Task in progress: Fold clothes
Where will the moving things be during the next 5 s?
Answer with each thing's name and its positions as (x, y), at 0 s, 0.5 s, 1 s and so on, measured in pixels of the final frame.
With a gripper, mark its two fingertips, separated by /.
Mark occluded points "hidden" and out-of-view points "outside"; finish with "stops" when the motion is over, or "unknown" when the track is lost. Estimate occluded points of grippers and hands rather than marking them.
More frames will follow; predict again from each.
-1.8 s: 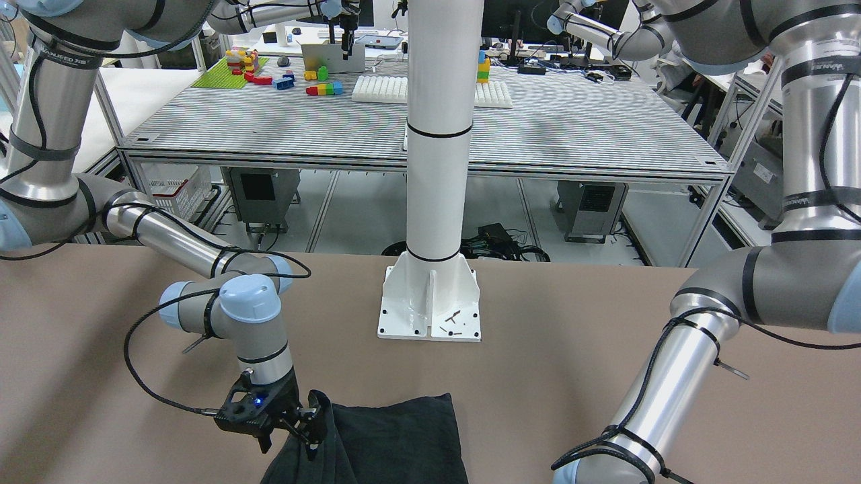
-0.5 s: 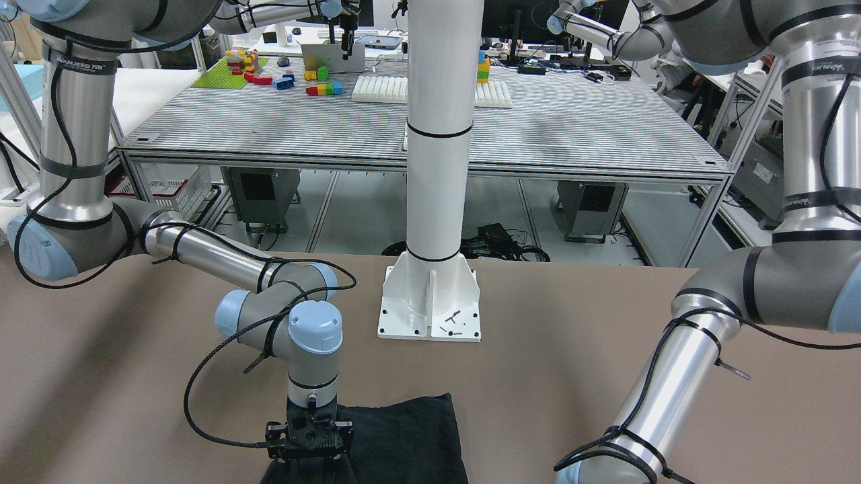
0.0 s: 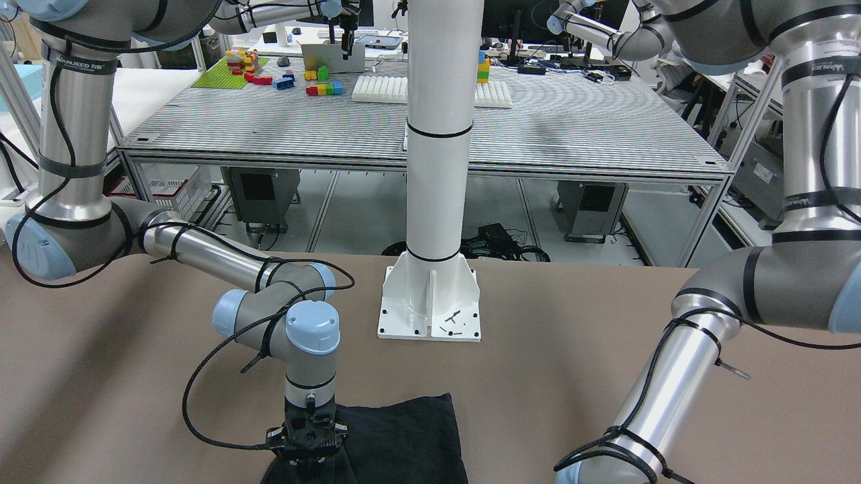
left gripper: (297, 475)/(312, 473) (299, 473)/(310, 473) (301, 472)/(307, 472) (276, 460)/(282, 460) (274, 449)/(288, 449) (285, 440)/(313, 438) (296, 430)/(338, 427) (305, 426)/(333, 424) (314, 422)/(329, 421) (319, 418)/(327, 418) (320, 414)/(326, 414)

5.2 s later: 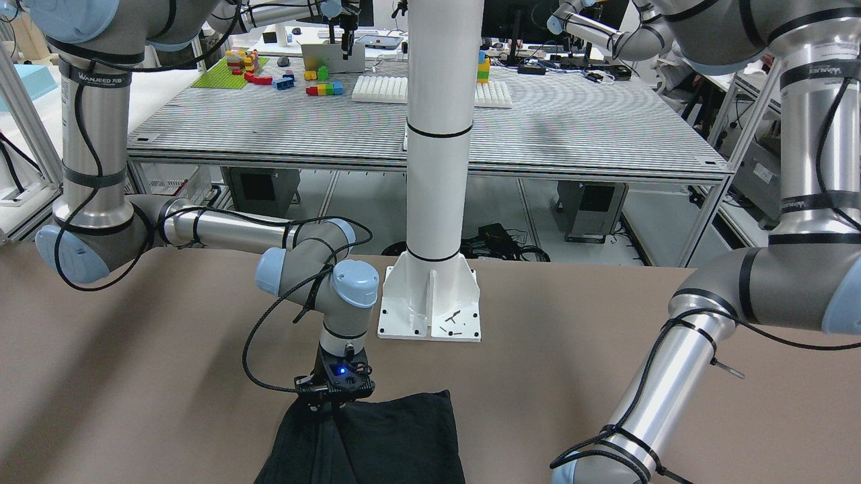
left gripper: (320, 411)/(326, 411) (322, 409)/(327, 409) (317, 406)/(322, 406) (299, 401)/(305, 401) (284, 398)/(293, 398) (276, 413)/(308, 412) (266, 447)/(309, 445) (245, 459)/(287, 456) (231, 467)/(273, 463) outside outside

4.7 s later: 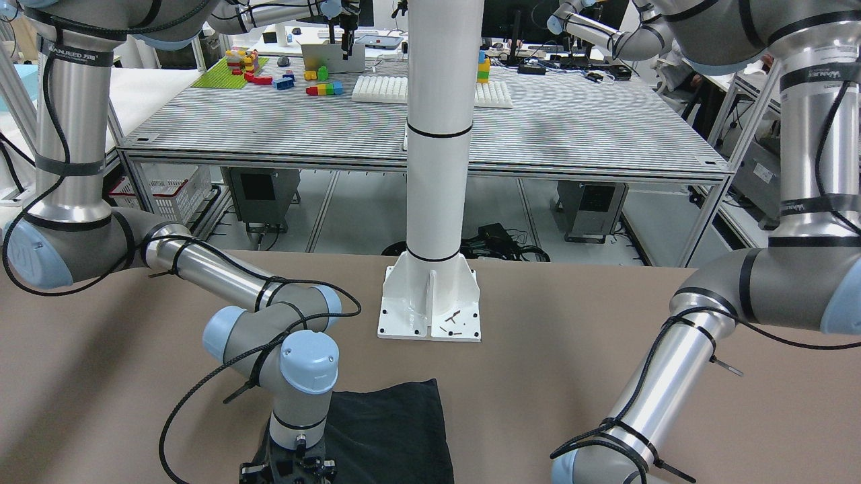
black shirt: (354, 442) (354, 442) (354, 442) (354, 442) (354, 442) (354, 442) (354, 442) (355, 442) (365, 441) (375, 440) (402, 439)

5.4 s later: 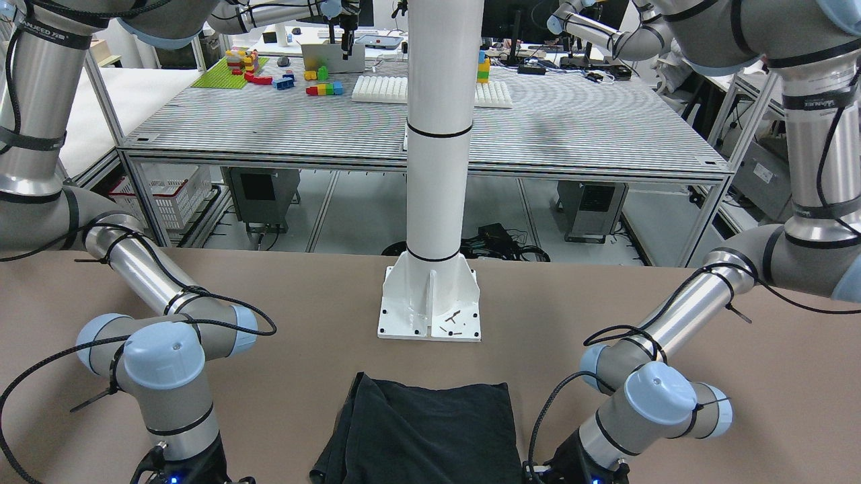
right gripper: outside outside outside (525, 401)/(554, 406) (509, 395)/(536, 401) (493, 388)/(516, 394) (482, 384)/(502, 390) (487, 387)/(501, 393) (493, 390)/(501, 395) stops

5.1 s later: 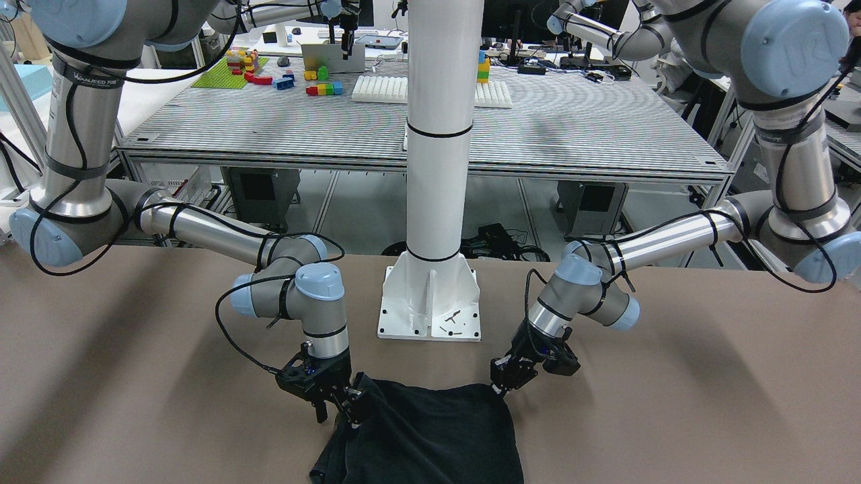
black shirt: (422, 438) (422, 439) (422, 440) (419, 427) (415, 412) (410, 408) (403, 439) (397, 471) stops
left gripper: (321, 421)/(357, 426) (335, 420)/(357, 422) (348, 420)/(357, 419) (348, 395)/(355, 393) (346, 365)/(353, 363) (344, 343)/(351, 340) outside outside outside outside outside
right gripper: (494, 390)/(499, 393) (494, 390)/(499, 393) (494, 390)/(499, 393) (489, 363)/(494, 366) (484, 332)/(489, 336) (480, 308)/(484, 312) outside outside outside outside outside

